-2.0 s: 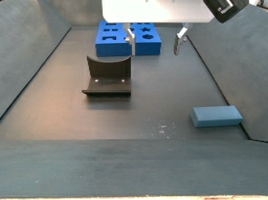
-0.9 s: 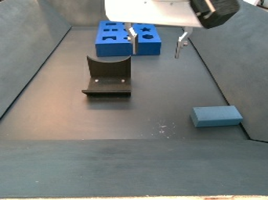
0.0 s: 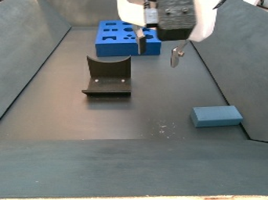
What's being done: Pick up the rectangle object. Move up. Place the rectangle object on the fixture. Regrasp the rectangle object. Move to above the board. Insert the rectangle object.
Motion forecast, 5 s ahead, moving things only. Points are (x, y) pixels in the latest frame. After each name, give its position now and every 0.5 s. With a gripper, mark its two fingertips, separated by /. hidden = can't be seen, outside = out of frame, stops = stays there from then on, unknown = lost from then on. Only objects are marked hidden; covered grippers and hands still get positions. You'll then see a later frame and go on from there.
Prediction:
white two-finger robot gripper: (142, 53)/(174, 67) (147, 54)/(170, 71) (155, 58)/(175, 78) (163, 62)/(179, 84) (171, 66)/(183, 91) (182, 72)/(196, 100) (195, 79)/(209, 108) (198, 86)/(212, 116) (202, 93)/(216, 125) (210, 98)/(225, 131) (205, 101)/(220, 134)

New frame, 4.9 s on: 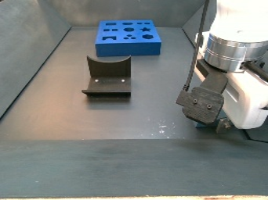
light blue rectangular block: (216, 116) (216, 116) (216, 116) (215, 115) (213, 114) (212, 114) (214, 113) (218, 106) (221, 99) (225, 91) (232, 83)
white two-finger robot gripper: (205, 100)/(220, 133) (204, 104)/(219, 137) (206, 104)/(216, 137) (211, 110)/(217, 130) (212, 112)/(217, 127) (212, 111)/(217, 126) (214, 110)/(219, 125) (217, 103)/(223, 118) (219, 96)/(225, 111) (222, 88)/(229, 105) (228, 79)/(234, 96)

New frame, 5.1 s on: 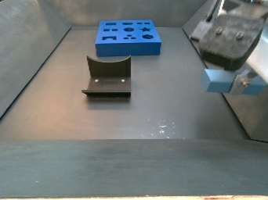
light blue rectangular block: (234, 81) (243, 65) (232, 45) (218, 30) (199, 24) (180, 18) (165, 18) (152, 21) (140, 23) (130, 23) (120, 23)
white two-finger robot gripper: (229, 77)/(236, 95) (237, 60)/(246, 79) (225, 40)/(238, 58) (211, 27)/(227, 42) (190, 22)/(210, 34) (170, 18)/(194, 25) (155, 20)/(179, 25) (141, 24)/(165, 27) (127, 27)/(151, 28) (118, 28)/(142, 29) (108, 29)/(132, 29)

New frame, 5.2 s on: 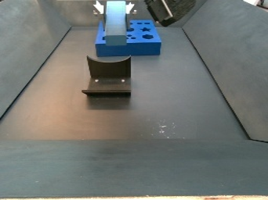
light blue rectangular block: (116, 23) (113, 43) (110, 67) (109, 70) stops
white two-finger robot gripper: (104, 29)/(128, 29) (102, 46)/(124, 46) (100, 67)/(120, 67) (95, 69)/(124, 69) (89, 65)/(127, 65) (84, 49)/(127, 47) (83, 31)/(125, 28) (86, 15)/(124, 12) (87, 9)/(125, 5) stops

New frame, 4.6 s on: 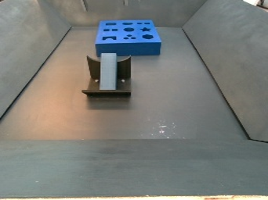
white two-finger robot gripper: (86, 10)/(126, 5) (85, 11)/(126, 5) (84, 10)/(126, 5) (84, 9)/(126, 5) (83, 8)/(126, 5) (83, 7)/(127, 5) (85, 16)/(128, 14) (88, 29)/(128, 26) (91, 42)/(127, 39) (95, 54)/(124, 52) (99, 67)/(120, 65)

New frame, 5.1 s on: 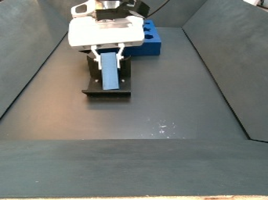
light blue rectangular block: (110, 71) (103, 47) (97, 20) (90, 4) hidden hidden (138, 0) (144, 0) (148, 0) (147, 0) (144, 0)
white two-finger robot gripper: (100, 69)/(119, 68) (93, 46)/(113, 45) (86, 19)/(107, 18) outside outside outside outside outside outside outside outside

